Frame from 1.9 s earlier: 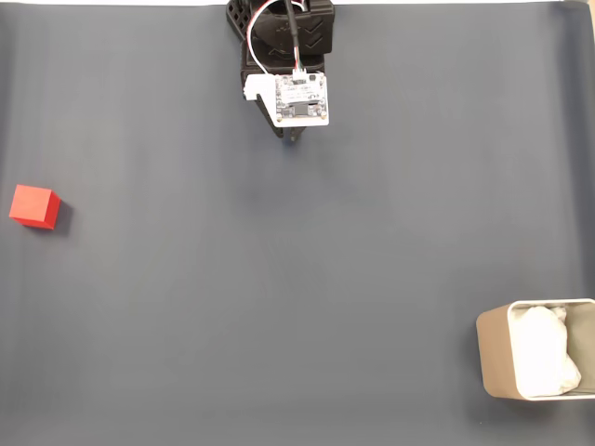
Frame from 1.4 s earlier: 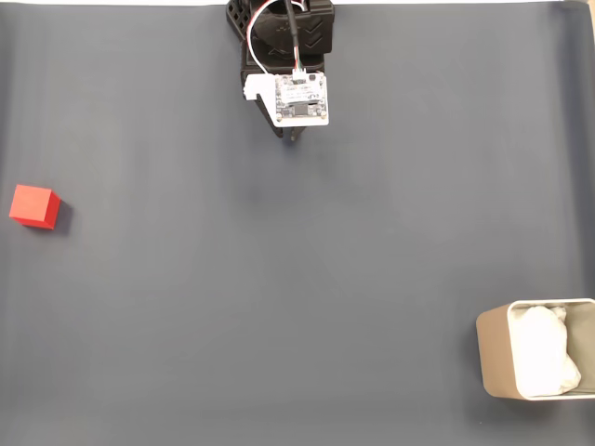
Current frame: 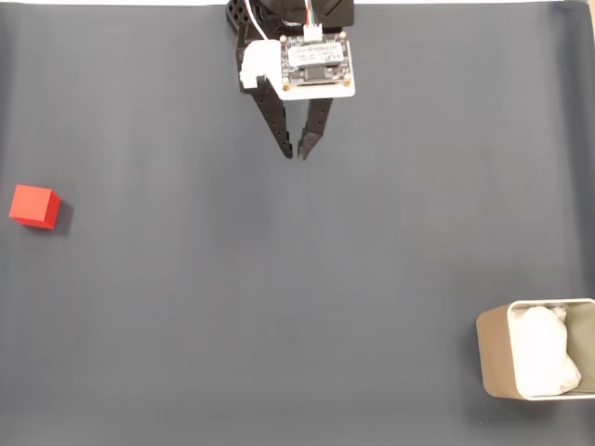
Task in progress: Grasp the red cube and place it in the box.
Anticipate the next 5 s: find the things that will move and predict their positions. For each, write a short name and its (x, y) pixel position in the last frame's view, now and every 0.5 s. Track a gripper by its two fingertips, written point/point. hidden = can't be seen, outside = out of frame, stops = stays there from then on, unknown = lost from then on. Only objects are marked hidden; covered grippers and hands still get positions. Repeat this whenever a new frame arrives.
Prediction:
black robot gripper: (290, 157)/(301, 159) (284, 160)/(297, 163) (250, 170)/(262, 175) (188, 166)/(200, 174) (121, 163)/(131, 174) (83, 163)/(99, 188) (55, 161)/(88, 207) (54, 159)/(88, 210) (49, 159)/(79, 213) (59, 167)/(87, 221) (61, 174)/(87, 229)

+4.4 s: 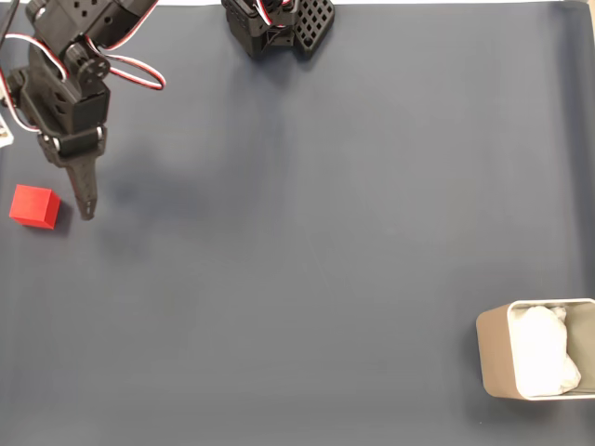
red cube: (35, 206) (35, 206) (35, 206) (35, 211) (34, 219) (36, 229) (38, 244) (40, 257) (36, 266) stops
black robot gripper: (59, 165)/(87, 219) (61, 172)/(87, 227) (61, 183)/(88, 235) (53, 193)/(82, 249) (44, 203)/(76, 263) (36, 212)/(71, 272) (41, 226)/(79, 286) (36, 240)/(78, 300) (31, 253)/(73, 313) (36, 255)/(72, 302) (36, 259)/(60, 294)

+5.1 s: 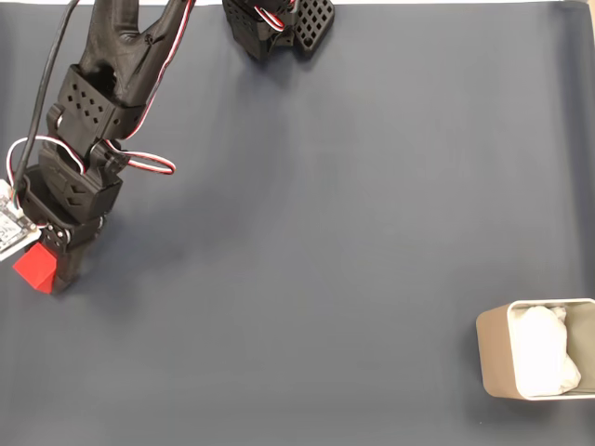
red cube: (37, 268) (44, 271) (69, 294) (152, 317) (285, 309) (405, 297) (487, 311) (528, 323) (556, 334) (570, 335) (570, 334)
black robot gripper: (36, 259)/(58, 293) (42, 263)/(65, 294) (57, 288)/(93, 319) (133, 318)/(184, 342) (260, 319)/(315, 325) (377, 314)/(433, 297) (460, 332)/(512, 304) (502, 345)/(549, 312) (531, 356)/(575, 321) (546, 357)/(588, 322) (548, 356)/(589, 321)

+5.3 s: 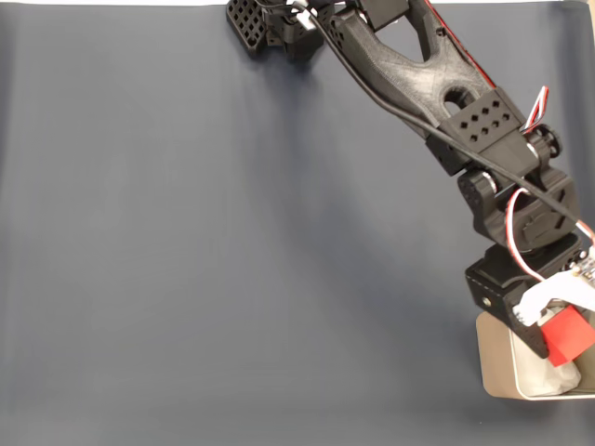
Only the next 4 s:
red cube: (567, 335) (538, 342) (538, 350) stops
black robot gripper: (545, 358)/(586, 323) (537, 363)/(593, 310) (539, 369)/(593, 308) (542, 372)/(593, 308) (501, 375)/(546, 329) (307, 370)/(322, 368) (276, 206)/(288, 206) (278, 146)/(287, 149) (276, 137)/(288, 140)

